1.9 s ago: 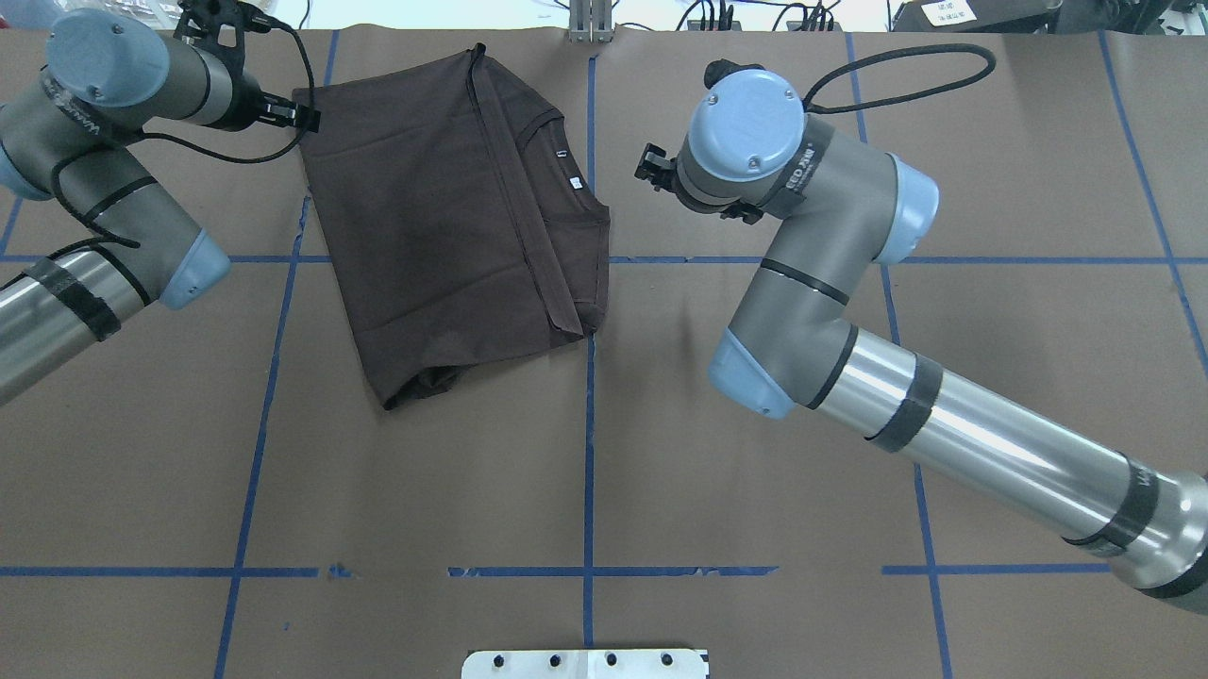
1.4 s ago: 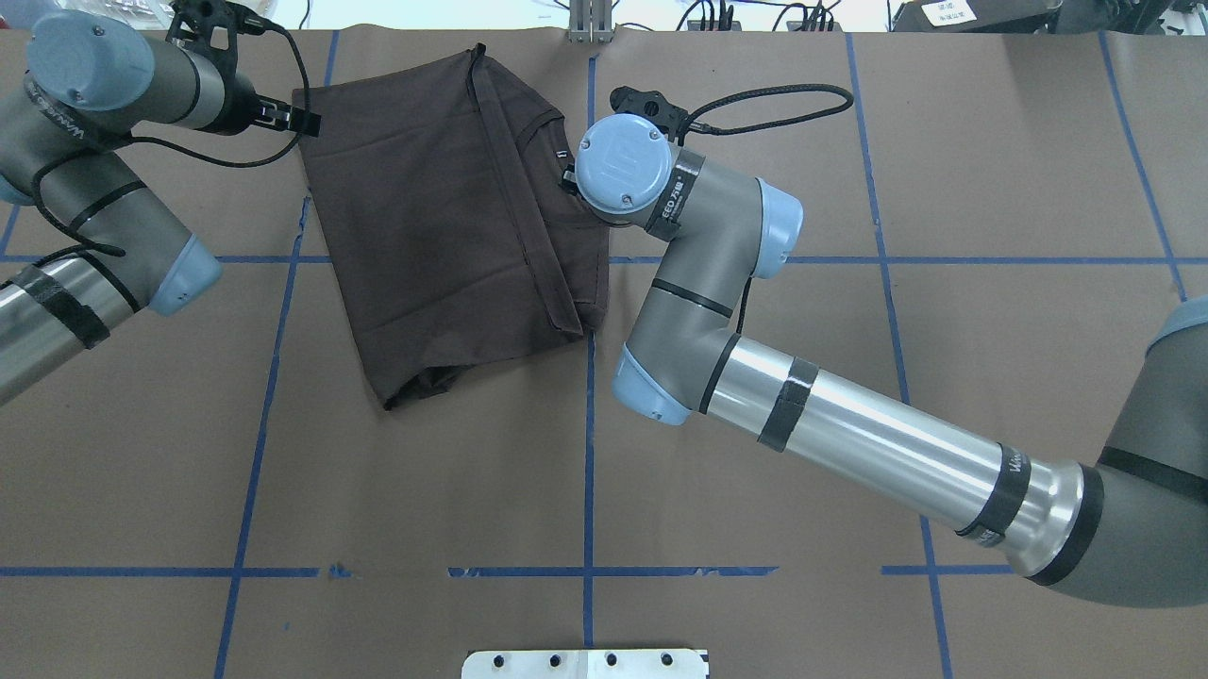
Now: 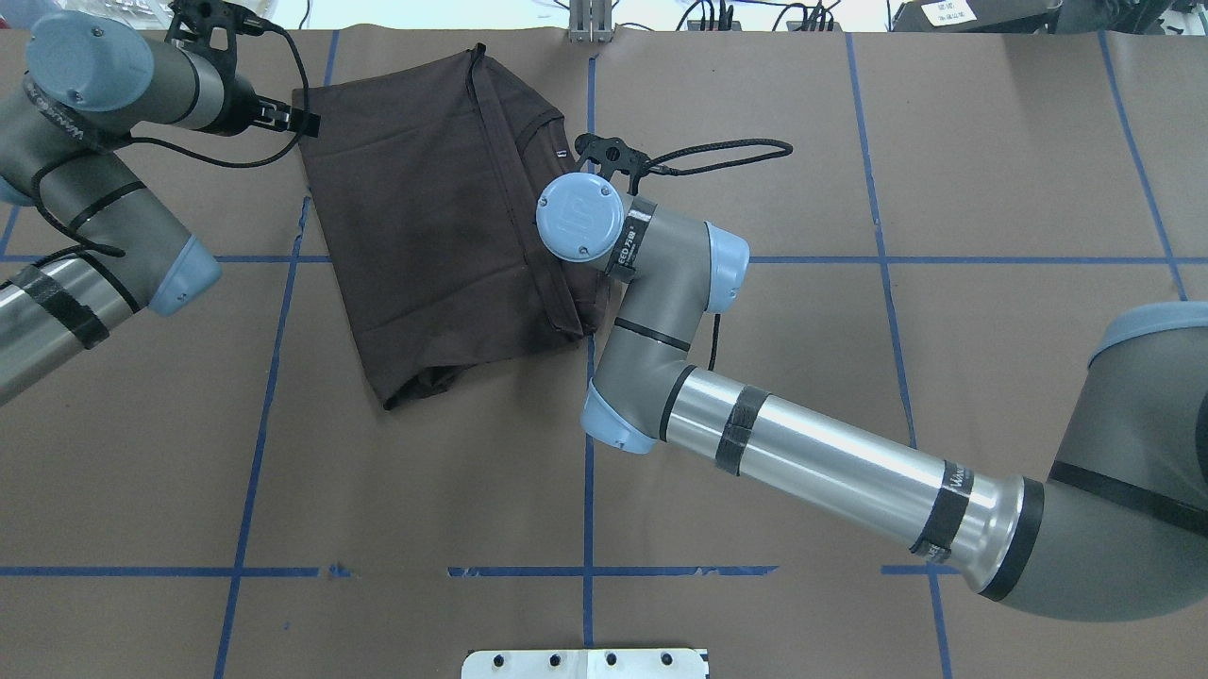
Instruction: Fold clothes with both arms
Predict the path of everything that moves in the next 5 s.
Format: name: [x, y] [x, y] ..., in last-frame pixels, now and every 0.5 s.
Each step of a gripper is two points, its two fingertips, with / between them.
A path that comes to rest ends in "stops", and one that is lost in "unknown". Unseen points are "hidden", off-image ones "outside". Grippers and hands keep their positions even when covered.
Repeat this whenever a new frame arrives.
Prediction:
dark brown T-shirt: [453, 224] [453, 224] [453, 224] [504, 269] [583, 337] [617, 364] stops
robot's right gripper: [575, 230]/[612, 243] [585, 235]/[602, 241] [590, 239]/[591, 240] [634, 324]/[635, 324] [729, 421]/[730, 421] [749, 437]/[760, 438] [700, 456]/[768, 447] [665, 515]/[730, 497] [673, 528]/[712, 514] [692, 518]/[693, 517] [701, 509]/[701, 509]

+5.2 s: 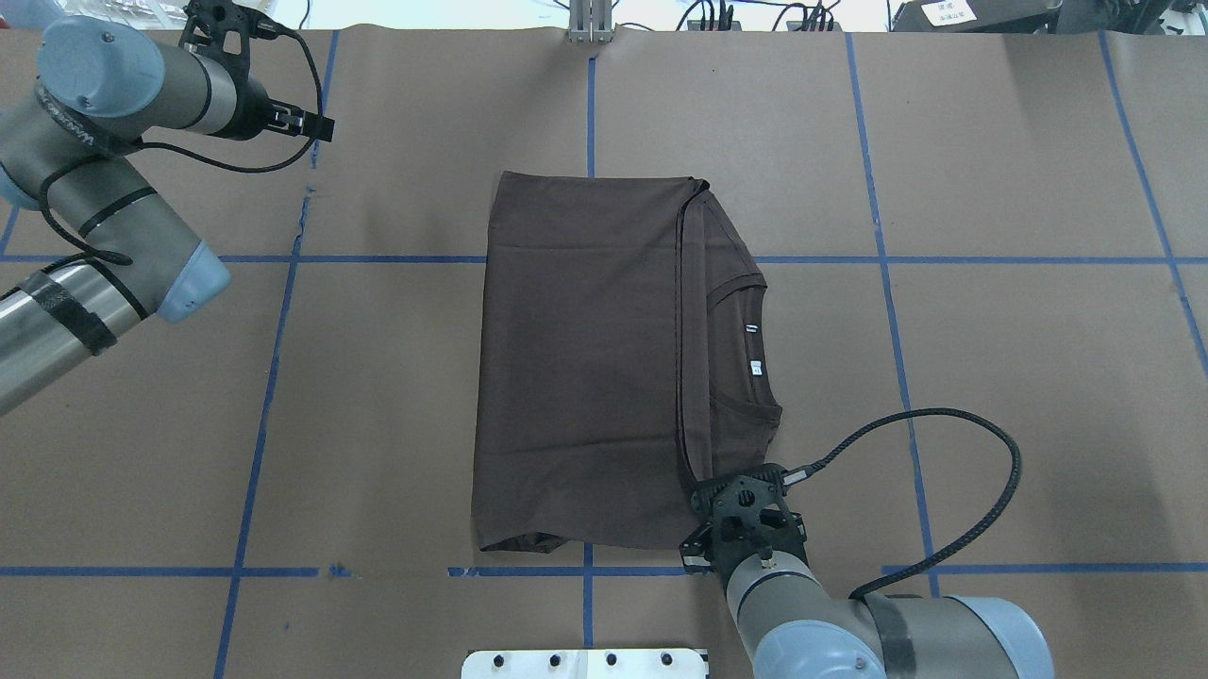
robot's left gripper: [267, 113]/[330, 131] [268, 114]/[331, 132] [279, 120]/[341, 134] [329, 207]/[390, 212] [396, 391]/[457, 380] [458, 506]/[491, 490] [477, 540]/[510, 523] [484, 558]/[517, 540] [486, 564]/[521, 546] [488, 561]/[522, 543] [499, 556]/[519, 546]
robot's right gripper: [721, 511]/[722, 511] [749, 538]/[749, 538] [725, 539]/[761, 535] [698, 506]/[774, 503] [709, 469]/[781, 476] [716, 450]/[787, 462] stops

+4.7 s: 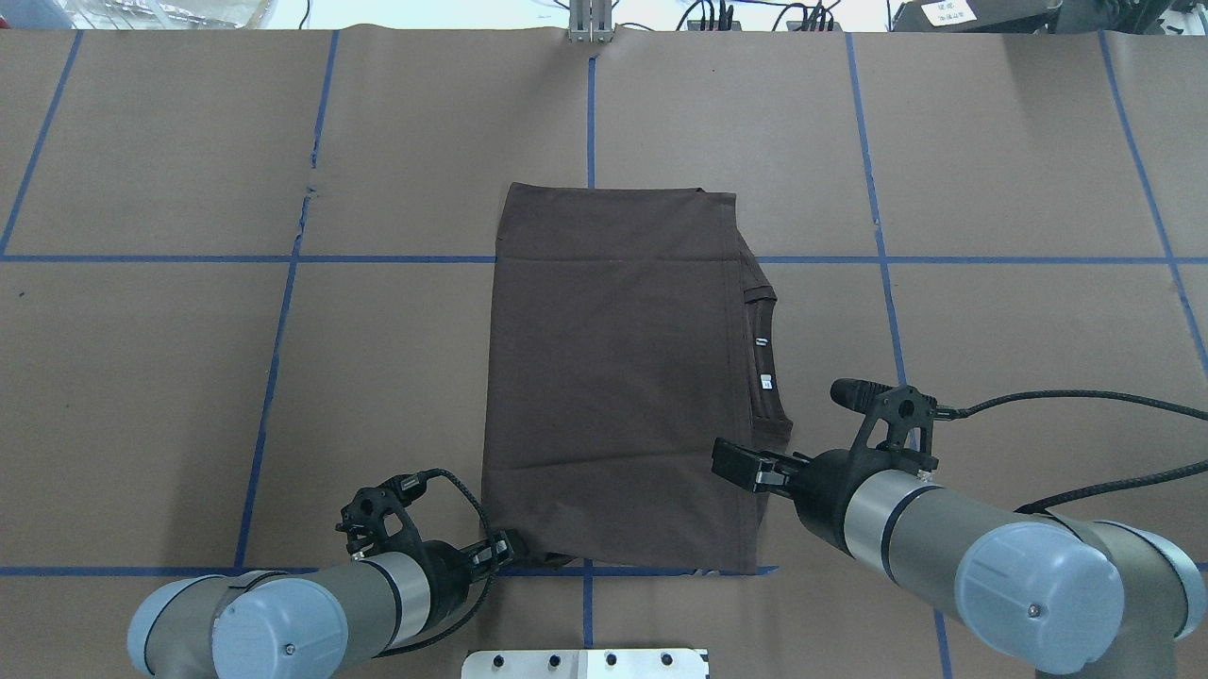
robot's left gripper: [490, 560]/[522, 543] [509, 551]/[511, 550] [512, 550]/[513, 549] [518, 550]/[520, 549] stops
robot's right gripper: [718, 447]/[789, 459] [719, 447]/[790, 459] [711, 442]/[779, 467] [707, 458]/[772, 488] [710, 482]/[771, 509] [711, 489]/[768, 513] [712, 494]/[766, 518] [712, 499]/[766, 523] [712, 504]/[764, 527] [722, 504]/[750, 518] [730, 506]/[733, 507]

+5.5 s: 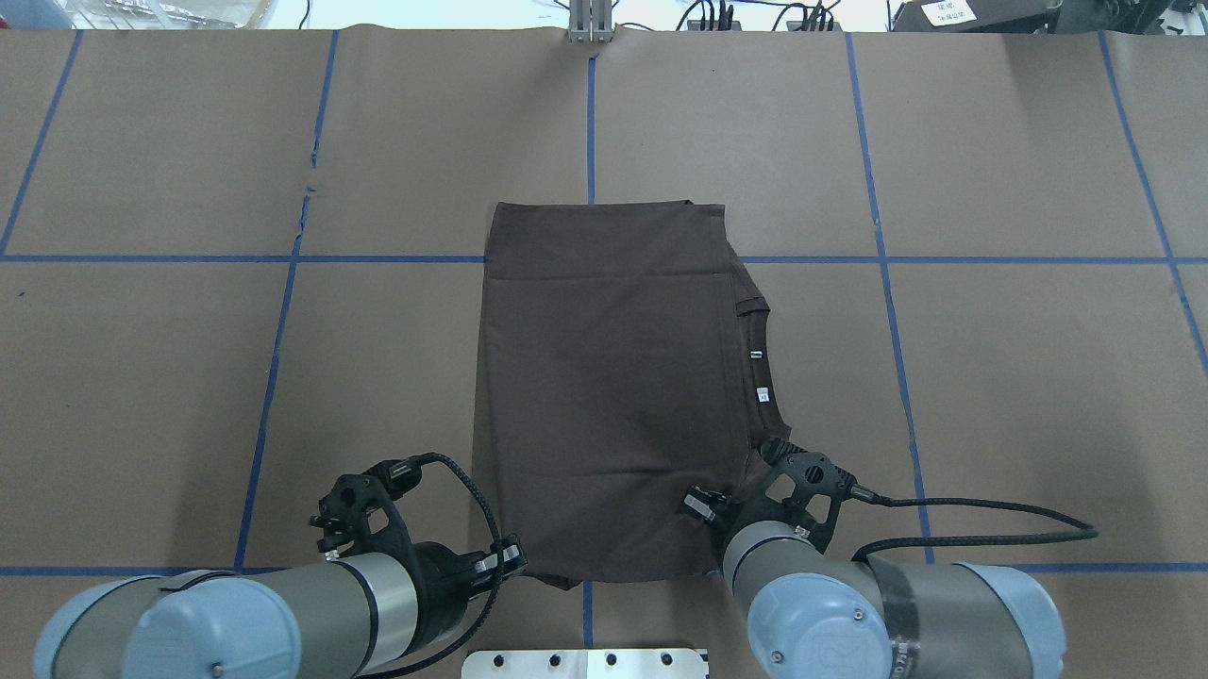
dark brown T-shirt: [623, 394] [608, 444] [602, 417] [601, 394] [600, 371] [600, 356] stops
robot's left gripper: [507, 566]/[509, 565] [467, 582]/[469, 581] [482, 461]/[484, 460] [473, 382]/[474, 381] [464, 304]/[466, 304] [460, 289]/[461, 288] [432, 282]/[474, 280] [401, 270]/[469, 271] stops
robot's right gripper: [727, 499]/[730, 501] [747, 518]/[750, 520] [714, 422]/[718, 423] [686, 335]/[689, 337] [675, 304]/[678, 305] [679, 305]/[681, 306] [653, 290]/[687, 301] [597, 336]/[667, 350] [594, 360]/[662, 365] [613, 325]/[680, 328] [644, 241]/[709, 246]

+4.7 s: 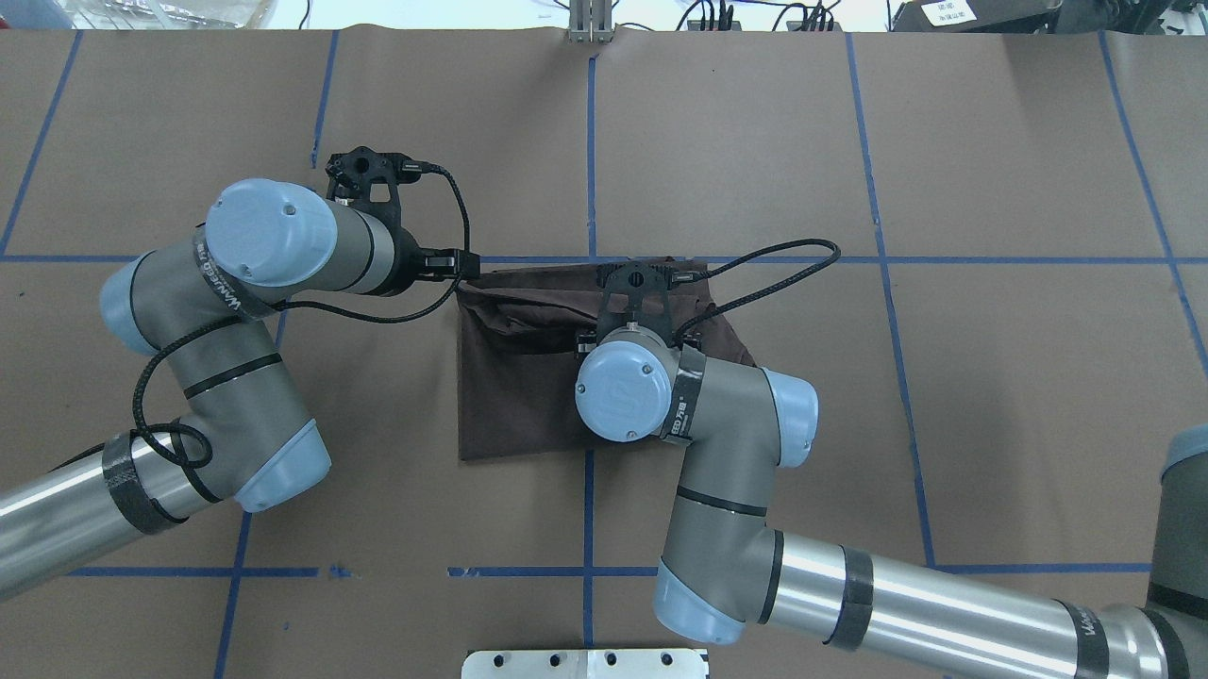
robot's left gripper: [399, 270]/[467, 271] [394, 273]/[462, 273] [422, 299]/[489, 294] [474, 329]/[535, 318] [459, 315]/[520, 306] [404, 251]/[463, 244] [414, 221]/[471, 215] [463, 272]/[512, 264] [461, 292]/[504, 285] [453, 295]/[495, 288] [463, 281]/[471, 280]
robot's right gripper: [623, 297]/[689, 300] [657, 203]/[721, 209] [661, 145]/[726, 157] [668, 150]/[733, 163] [670, 152]/[735, 164] [674, 155]/[739, 167] stops

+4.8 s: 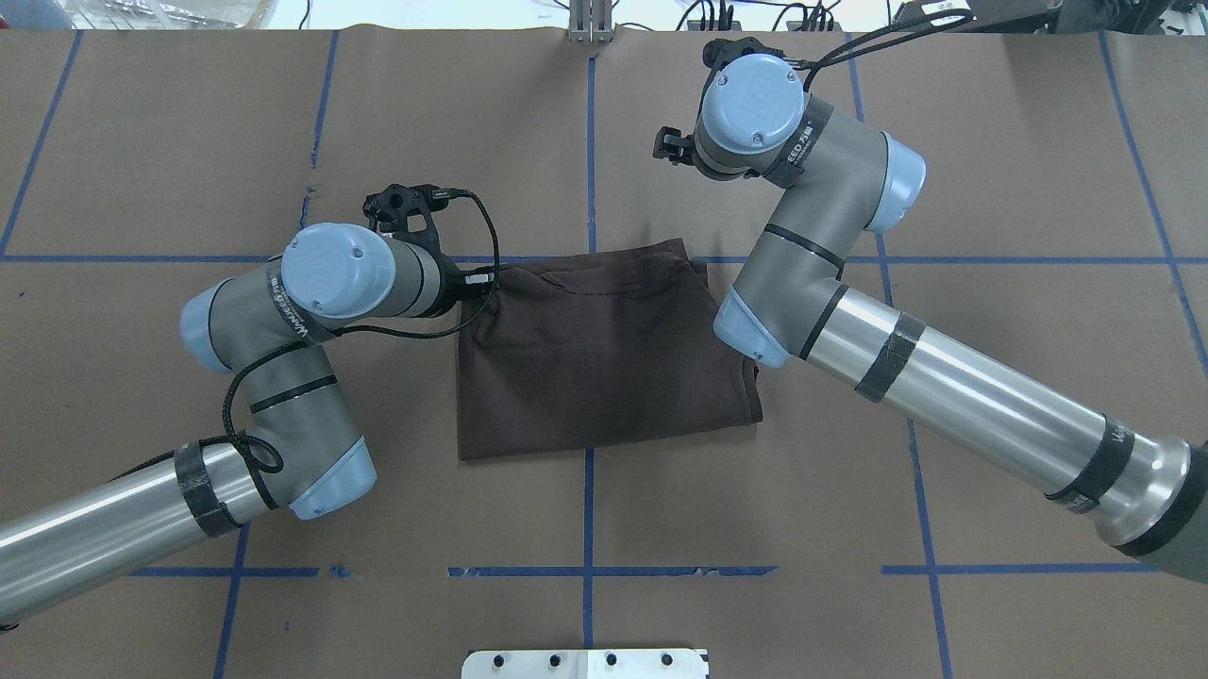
dark brown T-shirt: [602, 353] [565, 329] [556, 324] stops
robot's left gripper: [460, 291]/[484, 287] [442, 251]/[443, 250] [425, 237]/[438, 236] [373, 217]/[432, 224] [237, 190]/[311, 216] outside/[52, 195] outside outside outside stops
robot's right gripper: [679, 158]/[744, 170] [679, 159]/[744, 171] [681, 161]/[746, 171] [759, 150]/[828, 154] [979, 162]/[1056, 148] outside outside outside stops

